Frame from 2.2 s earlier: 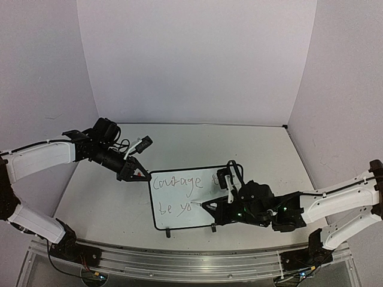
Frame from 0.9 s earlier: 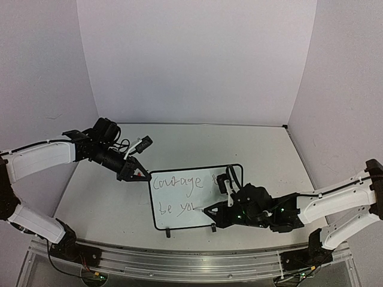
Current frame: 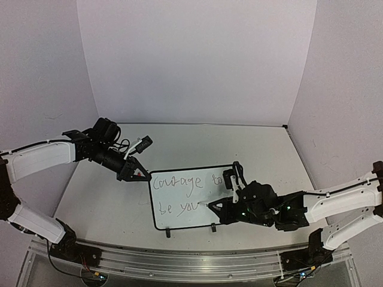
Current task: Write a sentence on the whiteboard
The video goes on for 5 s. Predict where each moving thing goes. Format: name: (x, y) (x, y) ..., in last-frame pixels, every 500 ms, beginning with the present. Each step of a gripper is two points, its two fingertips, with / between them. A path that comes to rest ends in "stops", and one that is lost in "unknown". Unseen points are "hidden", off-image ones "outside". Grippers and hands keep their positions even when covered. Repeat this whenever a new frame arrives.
white marker pen: (215, 206) (214, 209) (218, 207) (218, 208) (218, 210) (219, 189) (214, 140) (227, 132) (234, 130) (234, 131) (234, 134)
left gripper: (150, 180)/(151, 176) (150, 180)/(151, 176) (150, 180)/(151, 176) (150, 180)/(151, 176) (150, 180)/(151, 176) (148, 181)/(150, 177) (139, 167)/(141, 162) (132, 167)/(137, 162) (137, 172)/(143, 172) (136, 176)/(143, 175) (135, 178)/(142, 177)
right gripper: (208, 207)/(208, 203) (207, 210)/(208, 207) (212, 208)/(212, 204) (212, 209)/(212, 205) (212, 211)/(212, 207) (213, 190)/(214, 186) (207, 140)/(209, 136) (221, 132)/(223, 129) (229, 130)/(230, 127) (229, 131)/(230, 128) (229, 133)/(230, 130)

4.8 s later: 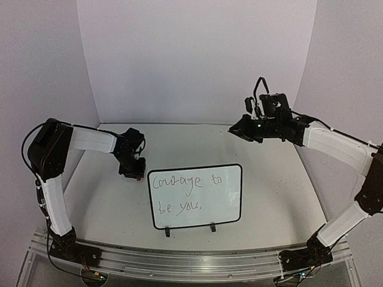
white marker pen: (234, 132) (235, 134) (236, 135) (235, 134) (224, 134) (214, 138) (207, 148) (204, 154) (203, 157) (202, 161) (202, 164)
red marker cap: (138, 176) (138, 177) (138, 177) hidden (160, 133) (176, 156) (180, 166) (180, 166) (181, 167) (181, 168) (182, 171)
left gripper: (136, 178)/(143, 176) (136, 178)/(141, 177) (135, 175)/(139, 174) (136, 149)/(140, 148) (158, 139)/(161, 135) (173, 162)/(175, 157) (177, 171)/(179, 167) (177, 172)/(179, 168) (178, 173)/(180, 168) (178, 174)/(180, 170) (179, 177)/(181, 173)
right gripper: (229, 132)/(230, 129) (229, 134)/(230, 131) (230, 135)/(231, 131) (229, 135)/(231, 131) (221, 135)/(221, 130) (214, 139)/(213, 134) (207, 149)/(206, 143) (205, 155)/(203, 149) (204, 158)/(202, 153) (202, 162)/(201, 156) (201, 165)/(200, 159)

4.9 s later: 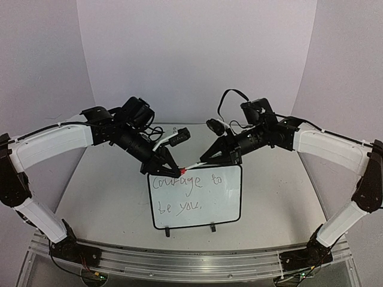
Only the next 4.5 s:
white marker pen: (202, 163) (201, 167) (200, 175) (199, 179) (198, 180) (204, 166) (174, 132) (136, 112) (128, 136) (128, 157)
red marker cap: (182, 171) (184, 175) (185, 183) (185, 187) (184, 188) (186, 177) (162, 146) (131, 125) (124, 146) (123, 165)
left gripper: (179, 177)/(181, 173) (180, 180)/(182, 177) (181, 188)/(183, 184) (181, 193)/(183, 189) (180, 194)/(182, 190) (182, 183)/(184, 179) (159, 152)/(162, 148) (129, 131)/(132, 128) (121, 148)/(129, 146) (119, 160)/(133, 160)
right gripper: (201, 164)/(200, 158) (199, 169)/(198, 163) (196, 178)/(194, 173) (194, 183)/(192, 178) (193, 184)/(191, 179) (207, 167)/(203, 160) (238, 145)/(230, 138) (265, 134)/(256, 127) (269, 141)/(263, 134) (269, 145)/(263, 137)

